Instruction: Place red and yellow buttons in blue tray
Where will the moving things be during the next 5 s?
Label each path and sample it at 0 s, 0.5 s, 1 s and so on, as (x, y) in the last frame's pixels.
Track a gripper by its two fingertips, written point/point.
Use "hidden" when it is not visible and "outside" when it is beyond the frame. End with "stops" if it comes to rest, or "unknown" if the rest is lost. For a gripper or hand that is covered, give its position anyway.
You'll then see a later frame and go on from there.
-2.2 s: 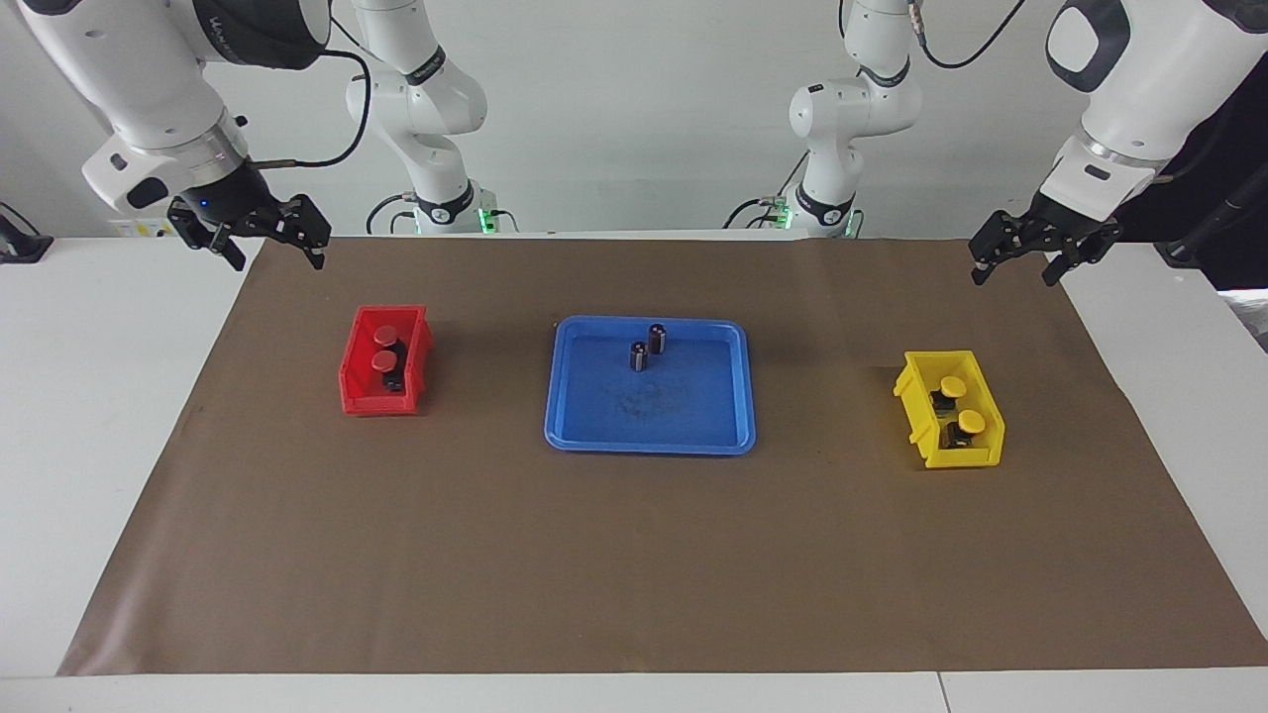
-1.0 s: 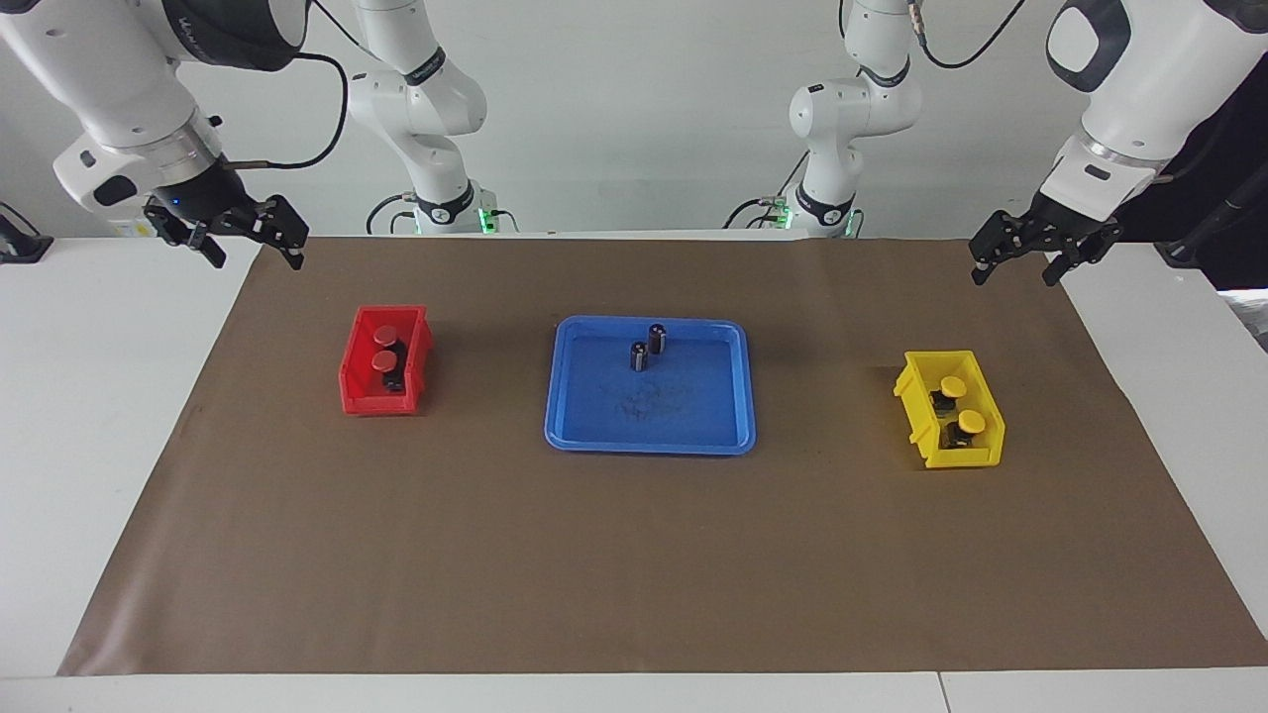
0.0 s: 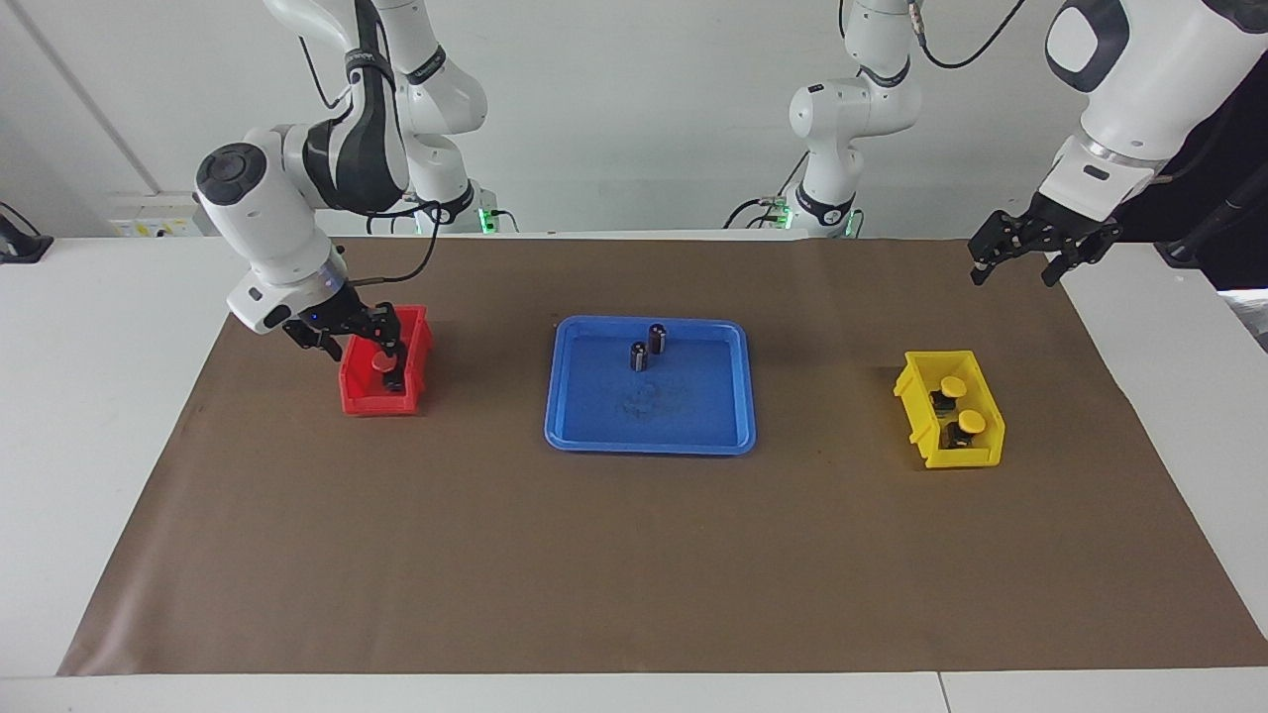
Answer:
red push button: (388, 370) (388, 370) (388, 370) (388, 370) (383, 365) (376, 360) (498, 376) (597, 397) (611, 399) stops
robot's left gripper: (981, 280)/(1048, 280) (982, 280)/(1049, 280) (988, 280)/(1054, 280) (989, 281)/(1054, 280) (994, 281)/(1059, 279) (994, 281)/(1059, 279) (995, 281)/(1059, 279) (1007, 306)/(1069, 302) (988, 376)/(1041, 373) (966, 429)/(1005, 427) (956, 437)/(993, 436)
robot's right gripper: (339, 356)/(388, 353) (352, 362)/(393, 359) (362, 366)/(394, 363) (367, 368)/(397, 365) (371, 367)/(395, 364) (338, 349)/(366, 345) (505, 372)/(533, 372) (591, 400)/(616, 401) (596, 398)/(620, 398) (601, 392)/(628, 392) (517, 399)/(561, 402)

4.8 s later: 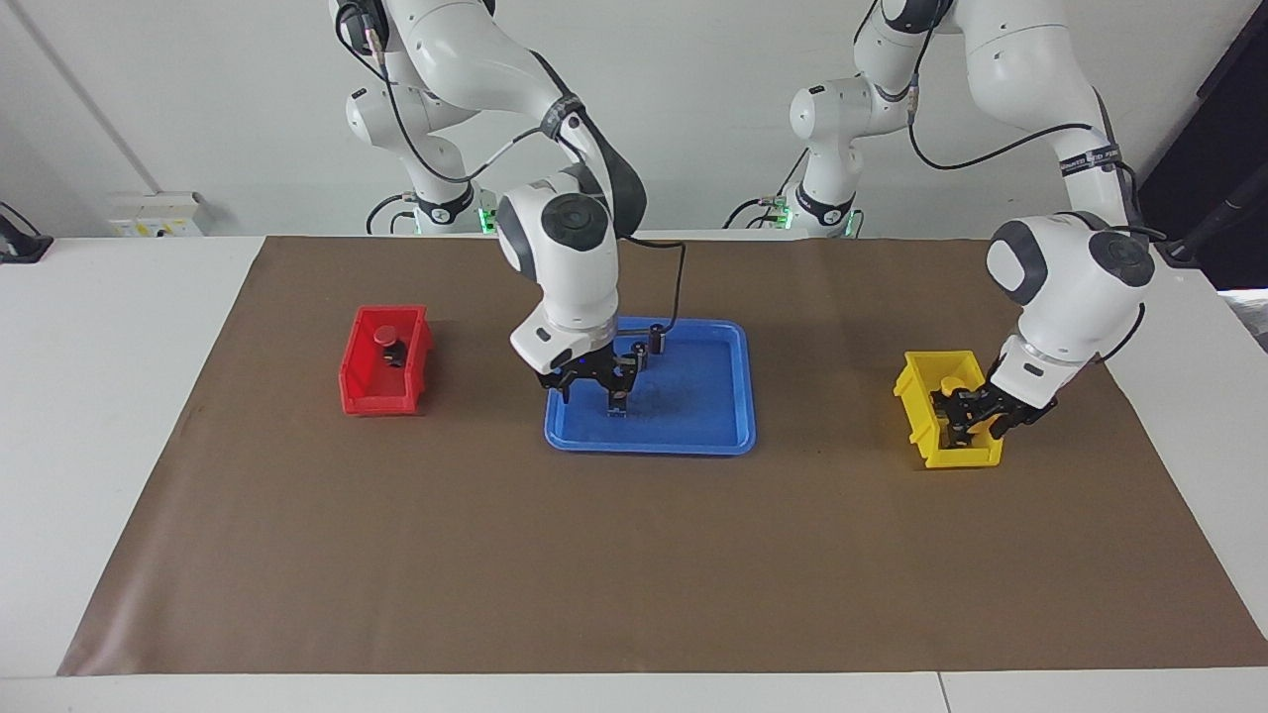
red push button: (390, 347) (390, 347) (390, 347) (390, 347) (390, 347) (389, 346) (379, 342) (423, 351) (498, 370) (545, 384) (577, 394)
yellow push button: (965, 428) (965, 428) (971, 424) (967, 415) (869, 396) (714, 386) (688, 388) stops
robot's left gripper: (958, 438)/(995, 437) (954, 434)/(990, 433) (958, 432)/(982, 431) (988, 414)/(1013, 414) (859, 395)/(884, 393) (700, 388)/(724, 386) (680, 395)/(702, 391) (677, 392)/(725, 383) (811, 370)/(867, 361) (949, 392)/(1004, 387) (948, 397)/(987, 393)
robot's right gripper: (570, 399)/(611, 401) (379, 360)/(426, 361) (352, 331)/(392, 328) (364, 339)/(399, 336) (369, 342)/(402, 339) (376, 343)/(399, 340) (352, 331)/(377, 327) (393, 346)/(420, 343) (525, 369)/(551, 367) (558, 381)/(582, 377) (566, 394)/(589, 390)

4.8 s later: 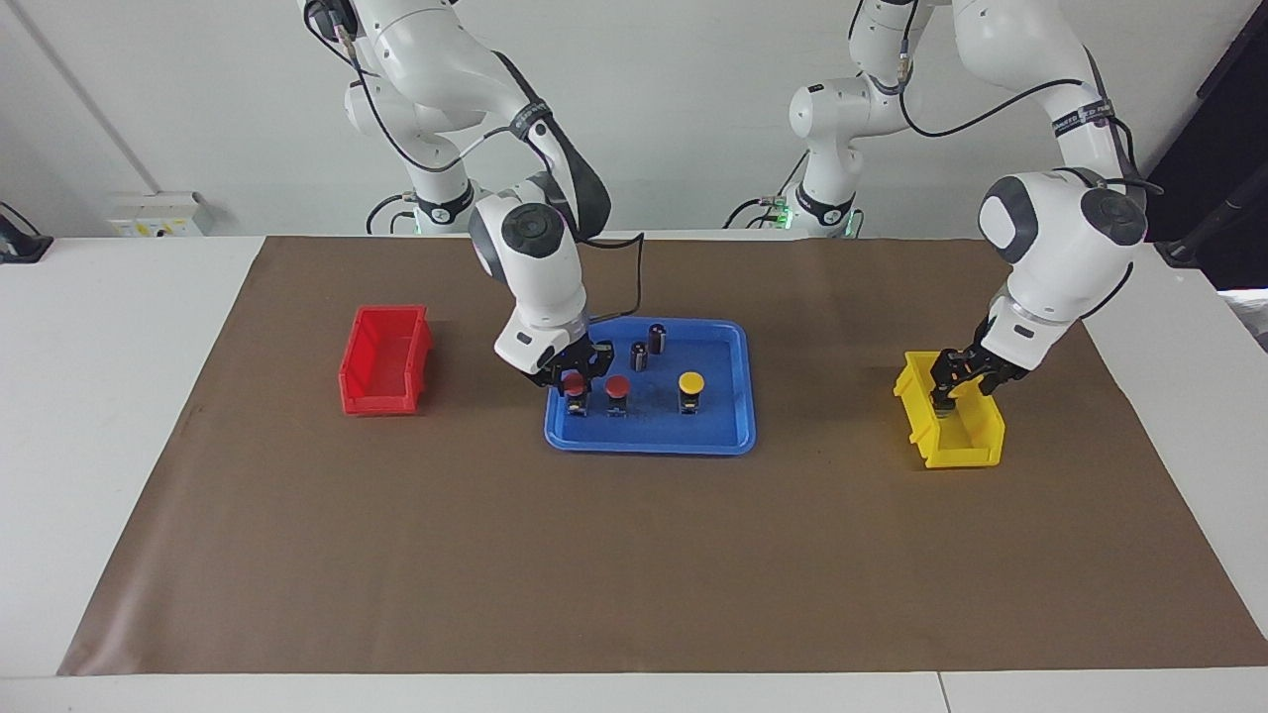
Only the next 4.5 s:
yellow push button: (947, 394) (947, 394) (949, 394) (948, 391) (886, 373) (729, 388) stops
robot's left gripper: (942, 397)/(984, 393) (944, 398)/(982, 394) (941, 395)/(975, 390) (967, 380)/(990, 378) (839, 368)/(863, 364) (723, 387)/(746, 383) (723, 389)/(745, 386) (725, 390)/(747, 386) (728, 387)/(760, 382) (730, 371)/(783, 361)
robot's right gripper: (562, 393)/(586, 389) (556, 395)/(595, 388) (499, 383)/(560, 378) (379, 337)/(448, 345) (259, 281)/(334, 289) (216, 265)/(288, 273) (217, 269)/(287, 275) (225, 268)/(294, 273) (235, 269)/(305, 273) (236, 270)/(307, 273)

